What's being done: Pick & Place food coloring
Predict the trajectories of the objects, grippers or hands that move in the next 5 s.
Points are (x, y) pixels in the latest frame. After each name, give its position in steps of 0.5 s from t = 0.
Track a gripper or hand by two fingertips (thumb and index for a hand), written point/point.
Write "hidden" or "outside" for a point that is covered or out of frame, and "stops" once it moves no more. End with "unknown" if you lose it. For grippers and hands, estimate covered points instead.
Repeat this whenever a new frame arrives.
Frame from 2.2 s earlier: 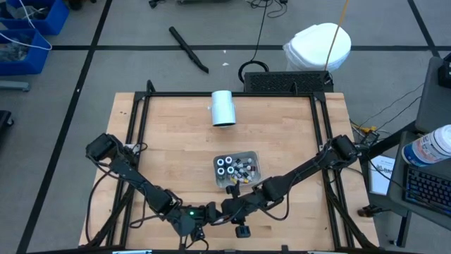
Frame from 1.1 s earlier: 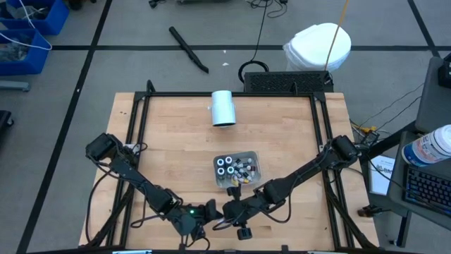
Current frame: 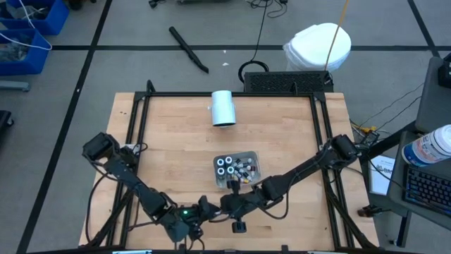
robot's left gripper: (222, 209)/(217, 214) (222, 209)/(218, 213) (221, 208)/(220, 210) (221, 208)/(219, 209) (220, 208)/(219, 209) (229, 199)/(227, 201) (240, 169)/(237, 173) (240, 159)/(240, 163) (252, 157)/(251, 161) (247, 155)/(248, 159) (242, 163)/(242, 166)
robot's right gripper: (221, 211)/(220, 208) (219, 210)/(219, 207) (219, 210)/(219, 207) (219, 212)/(219, 205) (226, 205)/(227, 192) (244, 192)/(246, 185) (260, 174)/(260, 173) (261, 171)/(261, 171) (269, 173)/(269, 173) (278, 164)/(278, 164) (281, 161)/(281, 161)

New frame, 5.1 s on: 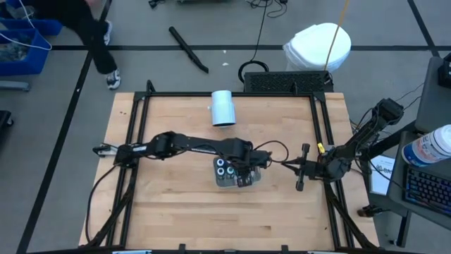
robot's left gripper: (241, 164)/(242, 168) (243, 164)/(243, 168) (243, 164)/(243, 167) (242, 161)/(243, 170) (238, 151)/(239, 161) (213, 162)/(213, 162) (207, 175)/(207, 175) (190, 173)/(190, 173) (181, 162)/(181, 162) (176, 160)/(176, 160) (177, 157)/(177, 157)
robot's right gripper: (281, 162)/(281, 162) (281, 164)/(281, 164) (281, 164)/(281, 164) (281, 164)/(281, 164) (281, 165)/(281, 165) (280, 169)/(280, 169) (280, 172)/(280, 172) (281, 176)/(281, 176) (280, 171)/(280, 171) (284, 169)/(284, 169) (286, 169)/(286, 169)

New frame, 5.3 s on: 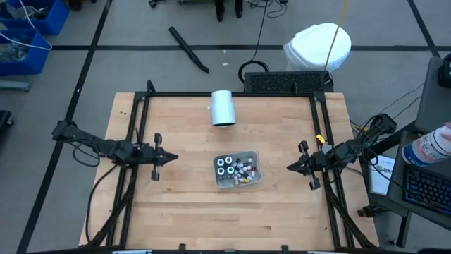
human hand: (448, 140)/(441, 135) outside outside outside outside (445, 138)/(447, 127) outside (449, 133)/(448, 126) outside outside outside

